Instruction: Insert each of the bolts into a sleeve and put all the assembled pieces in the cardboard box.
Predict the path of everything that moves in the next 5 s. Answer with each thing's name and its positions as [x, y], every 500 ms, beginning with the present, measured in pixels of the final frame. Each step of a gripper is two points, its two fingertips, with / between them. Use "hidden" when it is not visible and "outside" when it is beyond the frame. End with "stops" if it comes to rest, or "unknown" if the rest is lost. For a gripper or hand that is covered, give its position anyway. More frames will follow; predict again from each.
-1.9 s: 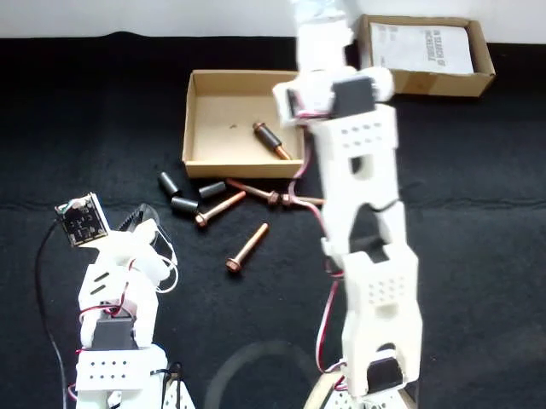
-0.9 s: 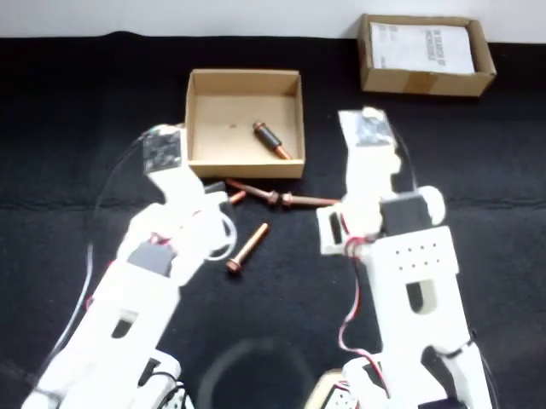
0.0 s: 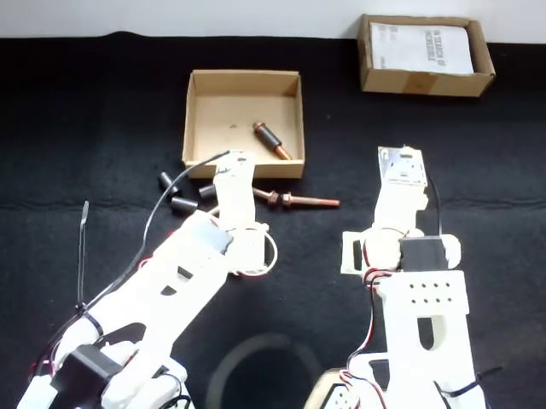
copper bolt: hidden [245, 246] hidden [228, 221] [226, 220] [222, 215] [220, 211] stops
black sleeve: hidden hidden hidden hidden [364, 260] [364, 260] [362, 260] [355, 263] [354, 270] [356, 272] [359, 274]
left gripper: [235, 248]/[256, 251] [235, 247]/[253, 250] [219, 232]/[236, 235] [213, 225]/[230, 226] [205, 219]/[220, 223] [197, 211]/[212, 219] [196, 206]/[209, 217] [198, 204]/[207, 219] [196, 210]/[205, 225] [193, 209]/[203, 224] [190, 209]/[200, 223]
right gripper: [369, 247]/[387, 247] [369, 247]/[388, 247] [367, 251]/[386, 251] [362, 259]/[381, 259] [357, 263]/[376, 263] [355, 264]/[374, 264] [353, 265]/[372, 264] [345, 269]/[364, 267] [344, 276]/[363, 275] [347, 278]/[366, 277] [349, 280]/[368, 278]

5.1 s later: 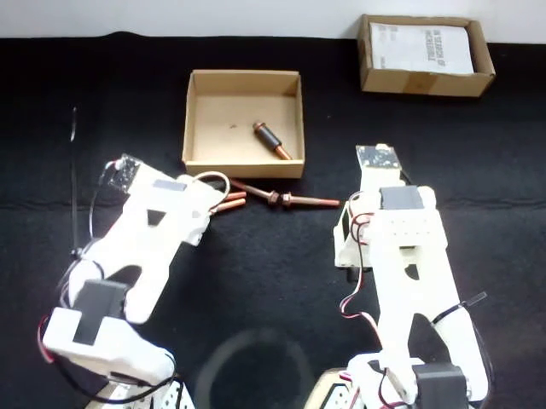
copper bolt: [218, 209] [216, 207] [215, 205] [214, 204] [214, 207] [213, 218] [207, 242] [200, 241] [197, 212] [199, 202] [194, 228]
black sleeve: [359, 274] [361, 273] [363, 271] [364, 270] [364, 270] [364, 271] [364, 272] [365, 259] [366, 239] hidden [329, 170]
left gripper: [189, 209]/[200, 223] [191, 205]/[201, 220] [192, 201]/[202, 216] [190, 199]/[201, 214] [187, 202]/[197, 215] [189, 212]/[199, 219] [191, 229]/[202, 227] [190, 227]/[202, 224] [190, 195]/[201, 194] [193, 182]/[205, 182] [188, 204]/[200, 204]
right gripper: [350, 280]/[369, 279] [352, 279]/[371, 277] [354, 277]/[372, 276] [355, 276]/[374, 275] [355, 276]/[374, 275] [355, 277]/[374, 276] [355, 278]/[374, 277] [356, 265]/[375, 264] [352, 240]/[371, 239] [331, 212]/[350, 211] [318, 169]/[339, 170]

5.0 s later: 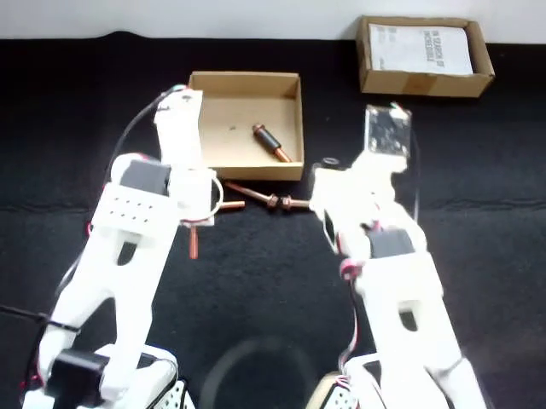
copper bolt: [194, 228] [193, 232] hidden hidden hidden [317, 155] [317, 165] [318, 175] [319, 185] [321, 196] [327, 202]
black sleeve: [329, 170] [333, 195] [323, 202] [323, 203] stops
left gripper: [188, 204]/[200, 204] [200, 201]/[212, 201] [234, 181]/[246, 182] [259, 166]/[273, 168] [284, 151]/[301, 154] [304, 141]/[324, 145] [305, 151]/[325, 156] [307, 161]/[326, 166] [294, 181]/[316, 194] [272, 207]/[298, 234] [230, 232]/[264, 263]
right gripper: [318, 169]/[339, 170] [321, 189]/[342, 192] [310, 194]/[333, 194] [310, 195]/[333, 195] [310, 196]/[333, 197] [310, 197]/[332, 198] [309, 197]/[331, 198] [308, 198]/[330, 199] [308, 197]/[330, 198] [307, 197]/[331, 197] [311, 197]/[336, 196]

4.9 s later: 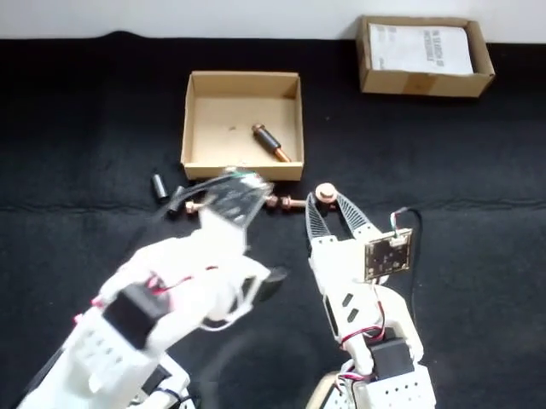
copper bolt: [327, 200] [328, 203] [330, 179] [315, 135] [285, 139] [256, 144] [232, 147] hidden hidden hidden hidden
black sleeve: [324, 204] [326, 208] [329, 185] [319, 139] hidden hidden hidden hidden hidden hidden hidden
black sleeve: [209, 186] [209, 186] [209, 186] [209, 186] [209, 186] [209, 187] [209, 189] [209, 194] stops
left gripper: [245, 233]/[285, 273] [178, 231]/[193, 233] [147, 233]/[155, 232] [137, 221]/[143, 221] [138, 224]/[143, 224] [138, 227]/[144, 228] [136, 229]/[142, 229] [121, 226]/[126, 226] [46, 249]/[54, 246] [8, 269]/[16, 268] [4, 279]/[12, 277]
right gripper: [311, 195]/[336, 194] [313, 199]/[338, 198] [314, 176]/[341, 175] [300, 134]/[326, 131] [273, 139]/[296, 135] [246, 145]/[266, 140] [225, 151]/[242, 145] [227, 162]/[246, 154] [231, 181]/[250, 174] [228, 195]/[248, 187] [217, 198]/[238, 189]

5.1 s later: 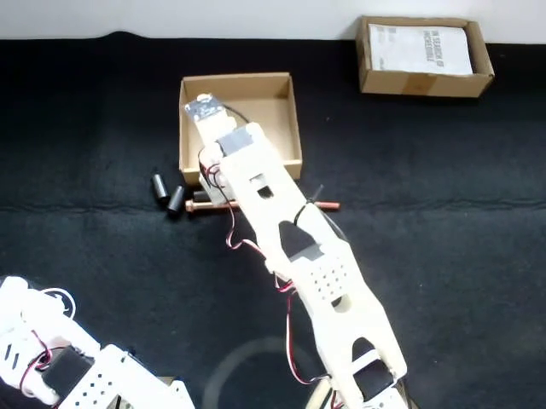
black sleeve: [160, 187] [158, 187] [158, 187] [138, 189] [122, 190] [122, 190] [122, 190] [122, 190] [122, 190] hidden hidden
black sleeve: [206, 196] hidden hidden hidden hidden hidden hidden hidden [357, 258] [353, 252] [350, 249]
left gripper: [4, 281]/[12, 279] [4, 281]/[12, 279] [4, 281]/[12, 279] [9, 275]/[16, 273] [28, 270]/[35, 268] [97, 261]/[105, 259] [121, 236]/[128, 234] [118, 238]/[126, 236] [115, 240]/[123, 239] [160, 207]/[171, 209] [181, 196]/[197, 202]
right gripper: [214, 198]/[235, 189] [193, 204]/[215, 191] [183, 200]/[206, 186] [193, 187]/[210, 176] [211, 171]/[225, 162] [256, 155]/[272, 150] [283, 200]/[300, 195] [315, 231]/[334, 227] [347, 262]/[368, 259] [344, 256]/[364, 252] [341, 253]/[362, 249]

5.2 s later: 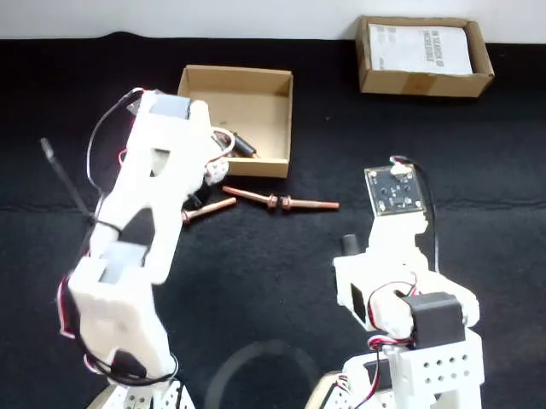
copper bolt: [208, 210] [208, 210] [208, 210] [208, 210] [208, 210] [208, 208] [207, 204] [206, 203] [206, 203] [203, 202] [201, 200]
black sleeve: [350, 249] [349, 250] [349, 249] [349, 250] [348, 252] [348, 255] [347, 259] [346, 262] [346, 262] [347, 263] [348, 266]
left gripper: [183, 197]/[201, 205] [185, 193]/[203, 200] [189, 197]/[203, 212] [195, 202]/[211, 221] [197, 205]/[220, 223] [197, 218]/[220, 214] [198, 222]/[219, 206] [200, 222]/[218, 202] [198, 219]/[215, 199] [190, 214]/[206, 197] [180, 209]/[196, 197]
right gripper: [340, 252]/[361, 249] [340, 253]/[360, 250] [340, 253]/[360, 249] [339, 254]/[359, 250] [338, 256]/[358, 252] [338, 258]/[358, 255] [337, 263]/[357, 259] [336, 265]/[356, 262] [336, 265]/[356, 262] [338, 267]/[357, 264] [340, 270]/[359, 266]

